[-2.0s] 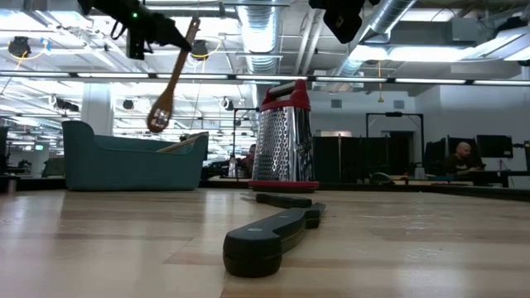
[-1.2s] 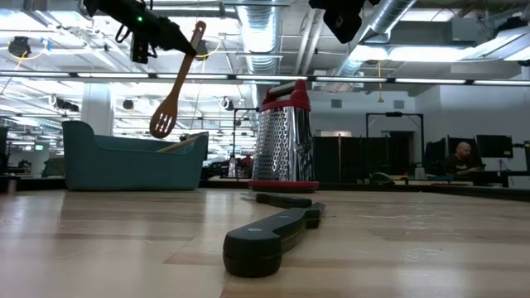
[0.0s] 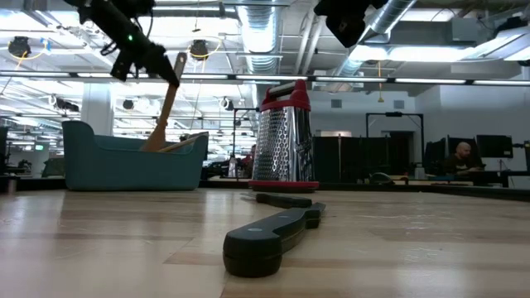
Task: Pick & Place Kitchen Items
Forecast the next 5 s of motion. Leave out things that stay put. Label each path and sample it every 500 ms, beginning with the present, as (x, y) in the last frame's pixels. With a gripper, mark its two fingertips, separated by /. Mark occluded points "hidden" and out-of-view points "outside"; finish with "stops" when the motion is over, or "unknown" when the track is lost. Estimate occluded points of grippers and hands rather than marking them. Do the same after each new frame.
wooden slotted spoon: (164, 115) (146, 114) (148, 115) (151, 117) (156, 119) (157, 120) (159, 121) (167, 125) (167, 135) (161, 150) (161, 150)
robot's left gripper: (176, 88)/(176, 88) (157, 86)/(157, 86) (157, 86)/(157, 86) (160, 87)/(160, 87) (164, 85)/(162, 86) (164, 84)/(160, 86) (169, 80)/(161, 80) (181, 96)/(173, 95) (185, 101)/(177, 100) (186, 102)/(179, 101) (198, 76)/(198, 73)

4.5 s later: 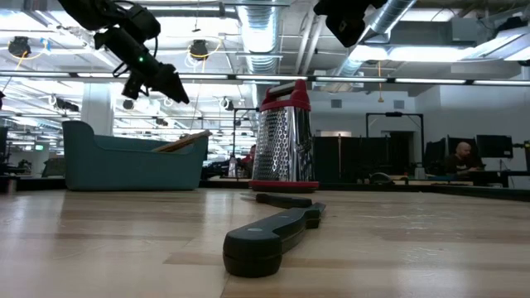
long serrated bread knife: (275, 233) (275, 233) (275, 233) (275, 233) (275, 233) (275, 233) (275, 233) (275, 233) (275, 233) (274, 232) (284, 225)
robot's left gripper: (186, 102)/(179, 101) (198, 76)/(198, 73) (198, 62)/(209, 32) (199, 57)/(210, 29) (214, 13)/outside outside (245, 91)/(224, 69) (202, 47)/(195, 19) (188, 14)/outside (175, 10)/outside (147, 14)/outside
robot's right gripper: outside/(315, 11) outside/(314, 11) outside/(314, 10) outside/(314, 9) outside/(313, 10) outside/(314, 8) outside/(320, 9) (292, 86)/(297, 99) (277, 149)/(286, 152) (262, 173)/(282, 177) (264, 207)/(284, 206)

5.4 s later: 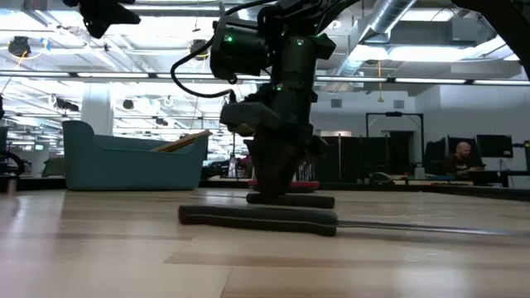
small black-handled knife: (276, 199) (281, 190) (280, 123) (293, 34) (297, 12) (296, 2) (296, 2) hidden hidden hidden hidden
long serrated bread knife: (335, 223) (349, 229) stops
robot's left gripper: (140, 22)/(135, 5) (129, 7)/(129, 7) (132, 39)/(132, 39) (139, 49)/(139, 49) (123, 44)/(123, 44) (123, 58)/(123, 58) (123, 57)/(123, 57) (125, 61)/(125, 61) (126, 69)/(126, 68) stops
robot's right gripper: (272, 205)/(278, 205) (277, 190)/(281, 189) (272, 123)/(276, 124) (280, 35)/(283, 39) (286, 6)/(289, 12) outside/(287, 4) outside/(286, 3) outside outside outside outside

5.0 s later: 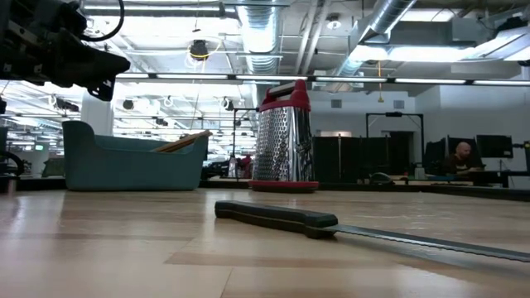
robot's left gripper: (127, 66)/(127, 65) (127, 65)/(127, 65) (127, 64)/(127, 63) (127, 62)/(127, 62) (128, 61)/(127, 61) (128, 61)/(127, 60) (128, 60)/(127, 59) (128, 59)/(127, 58) stops
robot's right gripper: outside outside outside outside outside (460, 1)/(448, 50) (280, 109)/(298, 125) (242, 162)/(266, 169) (245, 165)/(267, 171) (230, 162)/(253, 170) (210, 150)/(237, 161)

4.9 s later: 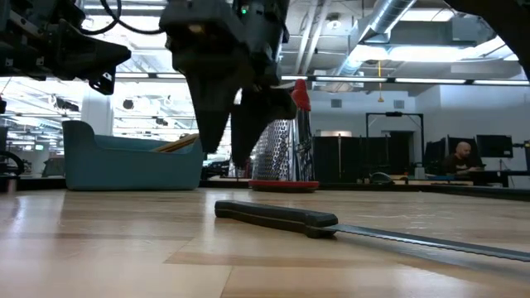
robot's left gripper: (128, 55)/(128, 55) (128, 54)/(128, 53) (129, 52)/(128, 52) (129, 51)/(128, 51) (129, 52)/(129, 51) (129, 51)/(129, 51) (129, 51)/(129, 51) (130, 52)/(129, 51) (130, 50)/(129, 50) (129, 24)/(128, 23) (131, 25)/(131, 24)
robot's right gripper: (211, 148)/(238, 160) (210, 150)/(235, 161) (221, 163)/(250, 169) (219, 172)/(257, 177) (229, 214)/(263, 211) (247, 214)/(257, 212) (204, 147)/(213, 149) outside outside outside outside

